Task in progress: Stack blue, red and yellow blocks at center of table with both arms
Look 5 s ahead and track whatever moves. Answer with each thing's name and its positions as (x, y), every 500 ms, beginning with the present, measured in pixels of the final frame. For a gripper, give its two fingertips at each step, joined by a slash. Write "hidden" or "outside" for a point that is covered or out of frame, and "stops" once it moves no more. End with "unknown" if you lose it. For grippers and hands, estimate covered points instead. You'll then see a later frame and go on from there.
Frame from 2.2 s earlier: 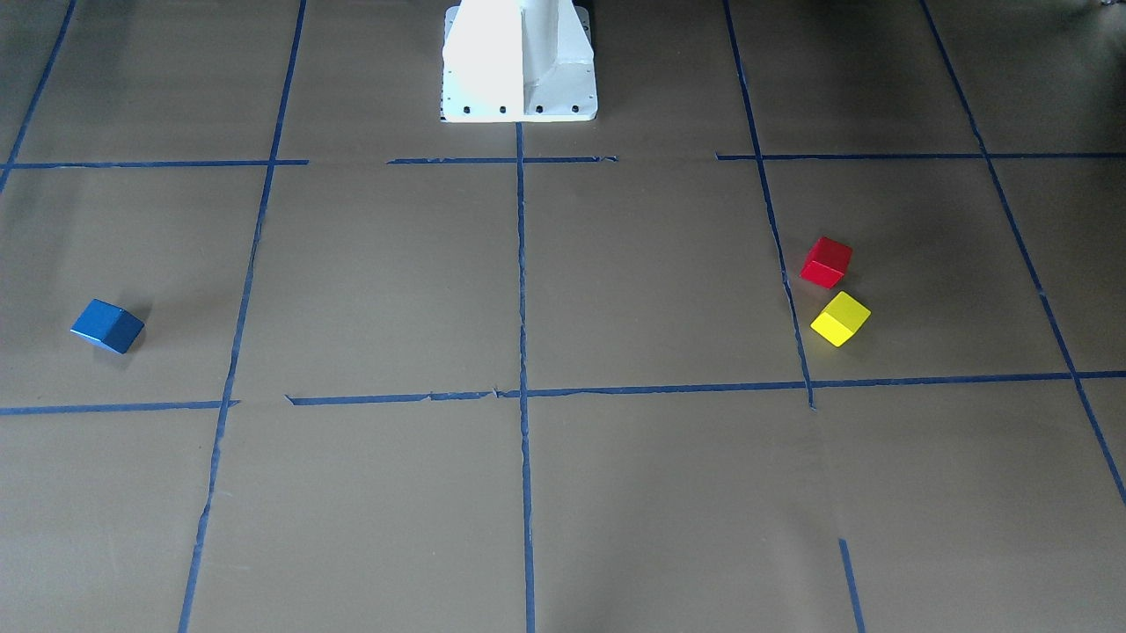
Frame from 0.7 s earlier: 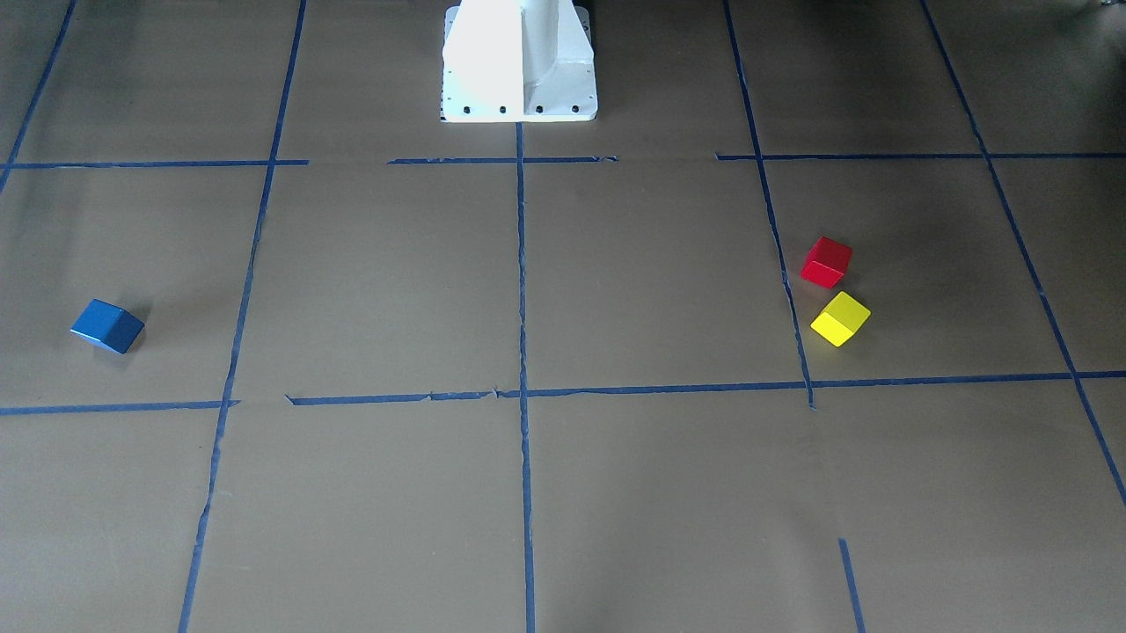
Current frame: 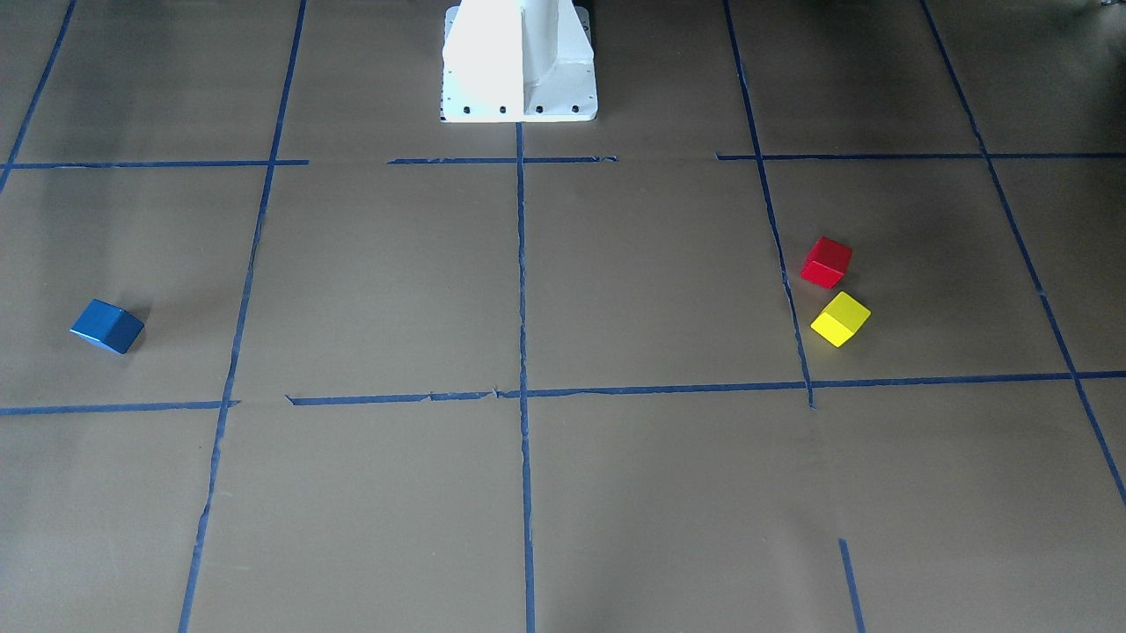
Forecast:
blue block: (107, 327) (107, 327) (107, 327) (107, 327) (107, 327) (107, 327) (107, 327) (111, 326) (115, 326) (187, 313) (317, 296)
robot's right gripper: outside (55, 290)/outside (89, 302)/(26, 283) (108, 313)/(48, 296) (124, 312)/(65, 296) (133, 313)/(74, 297) (147, 321)/(87, 307) (138, 324)/(77, 313) (132, 329)/(82, 320) (175, 306)/(136, 306) (336, 284)/(294, 286)

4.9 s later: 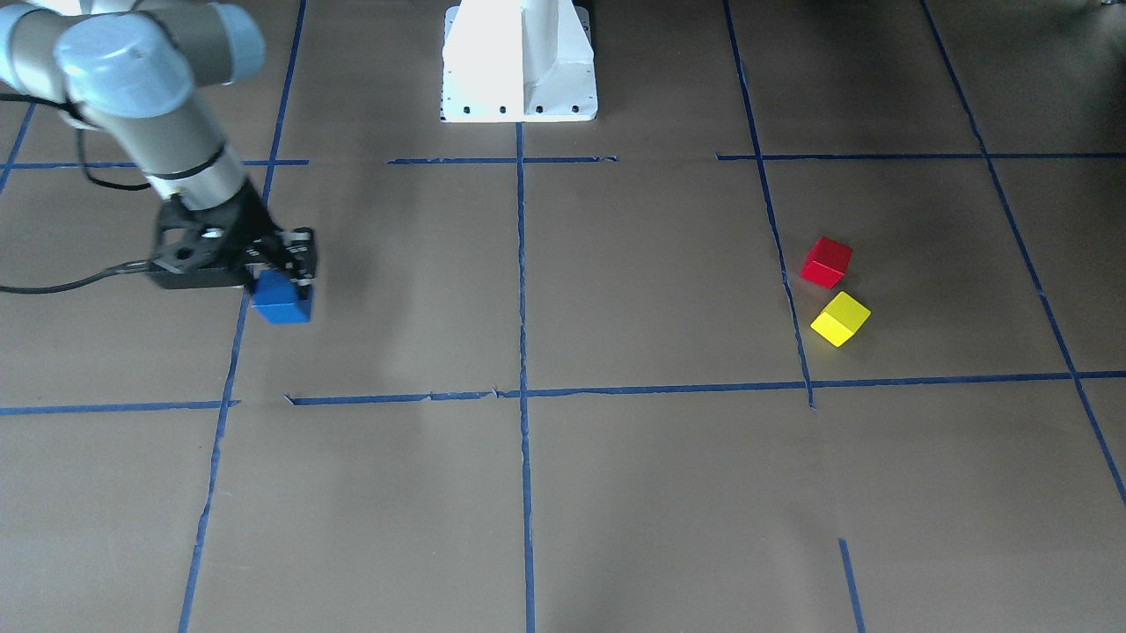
blue block: (281, 297) (438, 290) (512, 295) (518, 298) stops
robot's left gripper: outside outside outside outside outside outside outside outside/(1077, 231) outside/(1065, 237) (1065, 268)/(1001, 250) (949, 309)/(886, 285)
robot's right gripper: (296, 292)/(255, 294) (454, 279)/(414, 281) (530, 288)/(493, 288) (536, 299)/(501, 299) (539, 296)/(503, 296) (555, 290)/(494, 290) (503, 318)/(434, 321) (277, 356)/(196, 371) (8, 324)/outside outside outside

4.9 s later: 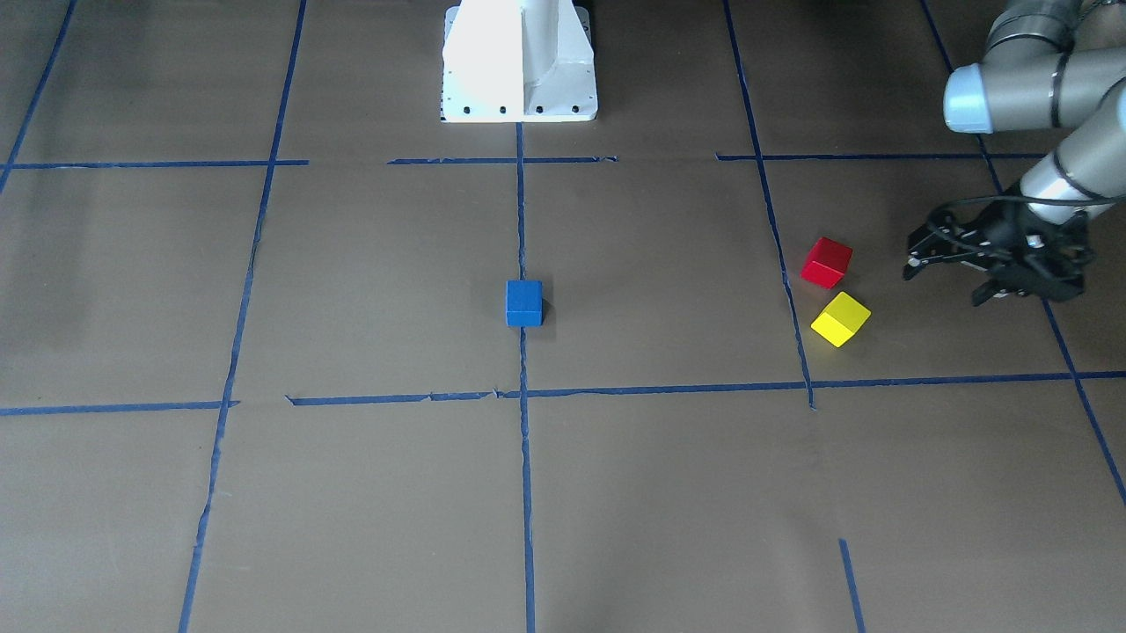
red block: (825, 262) (825, 262) (825, 262) (825, 262) (825, 262) (825, 262) (805, 260) (783, 257) (685, 257) (614, 262) (569, 271)
robot's left gripper: (968, 301)/(905, 277) (911, 316)/(849, 289) (891, 326)/(832, 299) (878, 292)/(820, 271) (858, 268)/(802, 251) (845, 268)/(793, 252) (830, 267)/(797, 257) (799, 261)/(765, 252) (702, 253)/(666, 248) (596, 272)/(558, 271) (536, 280)/(499, 281)

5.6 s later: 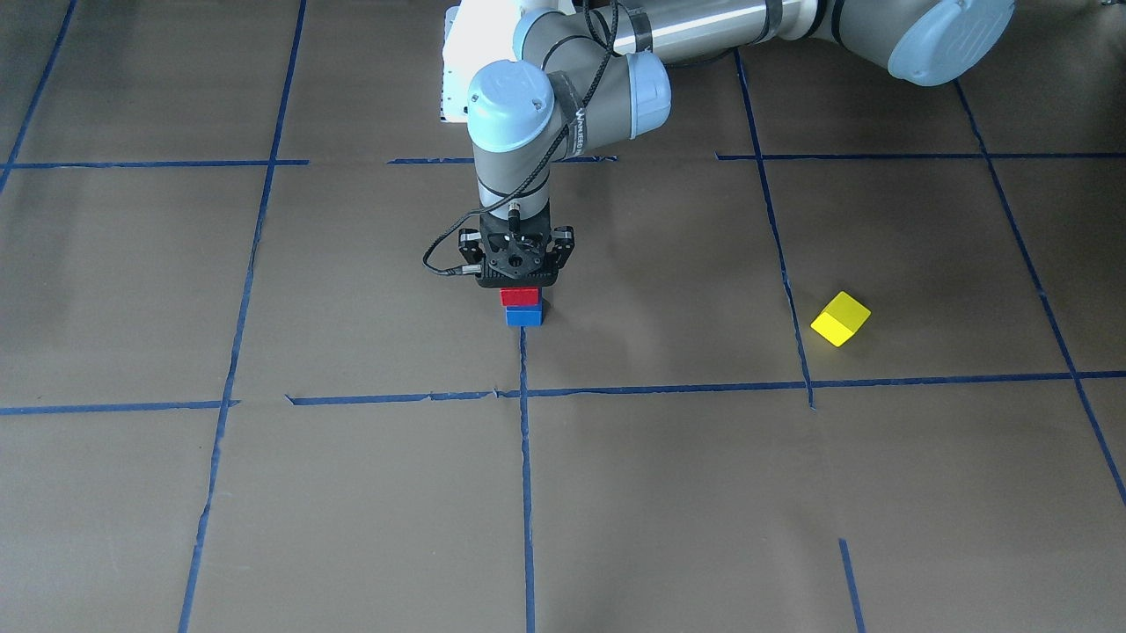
robot's left gripper: (536, 283)/(499, 284) (537, 284)/(500, 285) (545, 283)/(489, 283) (553, 273)/(484, 271) (678, 271)/(607, 257) (862, 306)/(791, 278) (943, 324)/(875, 294) (879, 326)/(819, 300) (849, 318)/(792, 292) (872, 328)/(813, 301) (874, 333)/(816, 307)

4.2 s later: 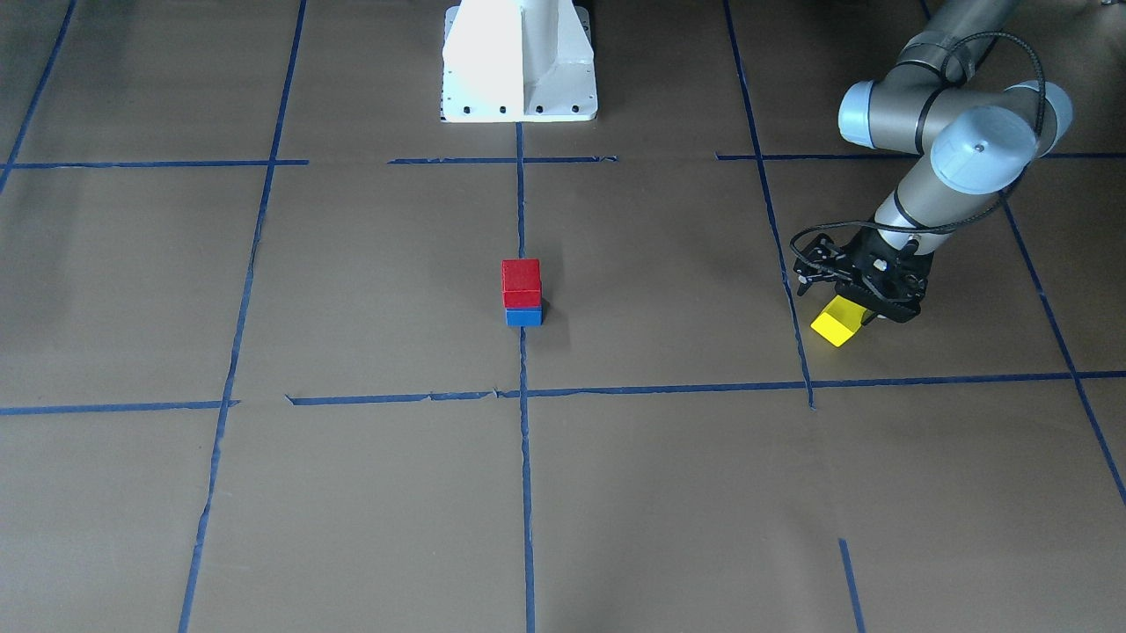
yellow block: (841, 318) (841, 318) (841, 318) (841, 318) (836, 314) (790, 296) (719, 269) (655, 266) (591, 264) (527, 262) (520, 267)
robot's left gripper: (858, 321)/(800, 294) (875, 331)/(816, 304) (874, 334)/(816, 308) (872, 337)/(815, 312) (848, 333)/(815, 318) (837, 320)/(802, 305) (748, 284)/(707, 278) (598, 264)/(557, 264) (540, 264)/(499, 265) (539, 273)/(499, 274) (536, 283)/(496, 283)

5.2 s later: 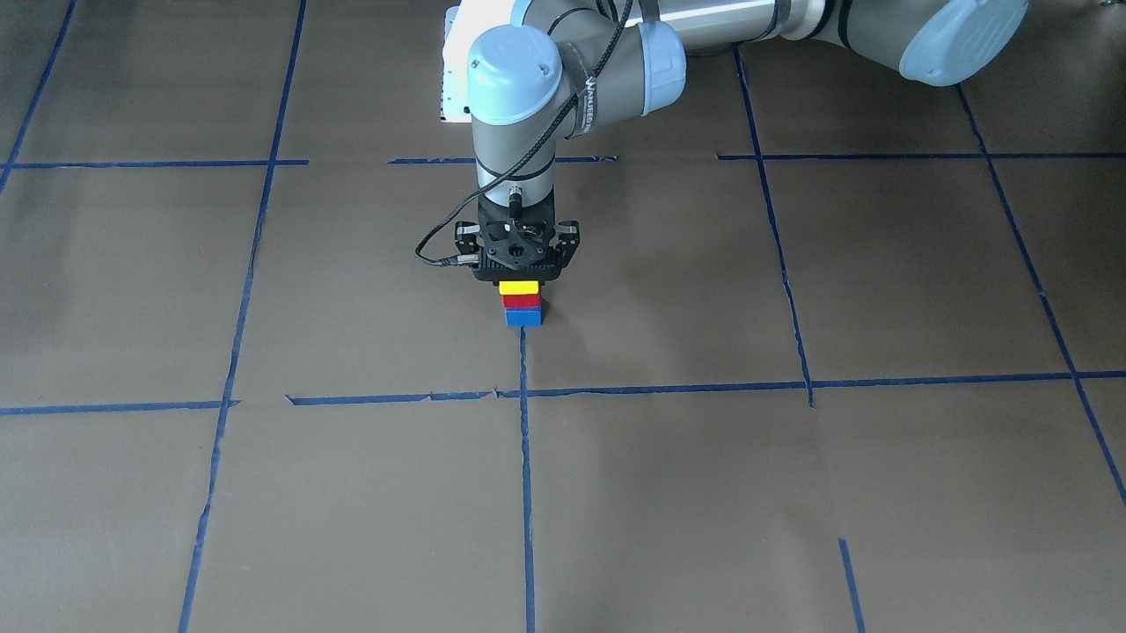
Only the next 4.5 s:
robot's left gripper: (540, 284)/(496, 285) (559, 287)/(489, 287) (637, 287)/(562, 280) (879, 288)/(802, 274) (1098, 255)/(1024, 242) outside/(1094, 200) outside/(1105, 190) stops

